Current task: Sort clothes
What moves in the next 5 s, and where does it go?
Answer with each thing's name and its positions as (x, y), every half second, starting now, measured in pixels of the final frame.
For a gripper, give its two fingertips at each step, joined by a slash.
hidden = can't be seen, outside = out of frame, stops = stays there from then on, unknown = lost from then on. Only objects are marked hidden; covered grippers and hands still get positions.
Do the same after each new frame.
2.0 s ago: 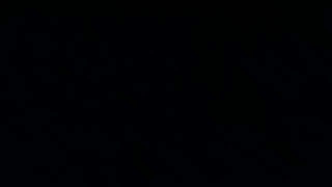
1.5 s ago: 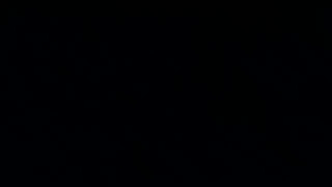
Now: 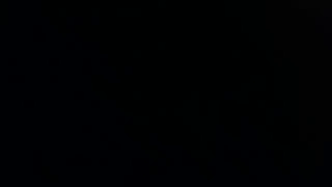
right gripper: outside outside outside outside outside outside outside outside (224, 118)/(231, 119) (201, 114)/(210, 114) (182, 95)/(198, 92)

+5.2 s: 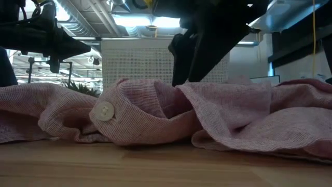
pink button shirt: (169, 116) (169, 116) (167, 114) (168, 115) (179, 103) (166, 36) (167, 8) (178, 32) (179, 43) stops
right gripper: (175, 88)/(192, 83) (175, 88)/(194, 84) (167, 117)/(188, 121) (169, 123)/(177, 124) (186, 86)/(191, 86) outside outside (181, 15)/(188, 16) outside outside outside

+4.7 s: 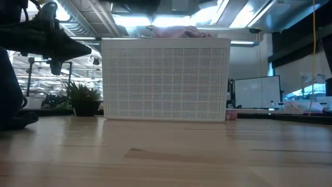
dark navy garment: (10, 96) (10, 96) (45, 63) (79, 30) (123, 5) (161, 27) (166, 32) stops
left gripper: (91, 50)/(90, 53) (92, 52)/(91, 55) (92, 53)/(91, 56) (92, 54)/(91, 57) (92, 55)/(91, 58) (92, 55)/(91, 58) (92, 55)/(91, 58) (90, 47)/(89, 50) (88, 37)/(87, 40) (87, 38)/(86, 41) (87, 41)/(86, 44)
right gripper: outside outside outside outside outside (175, 18)/(183, 21) outside outside outside (253, 22)/(250, 31) (263, 25)/(256, 35)

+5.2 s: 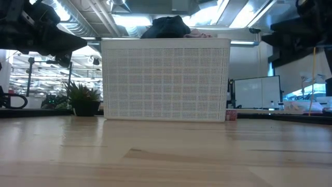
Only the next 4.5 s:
left gripper: (87, 42)/(86, 45) (86, 45)/(85, 48) (85, 47)/(84, 50) stops
right gripper: (270, 27)/(261, 38) (267, 41)/(258, 49) stops

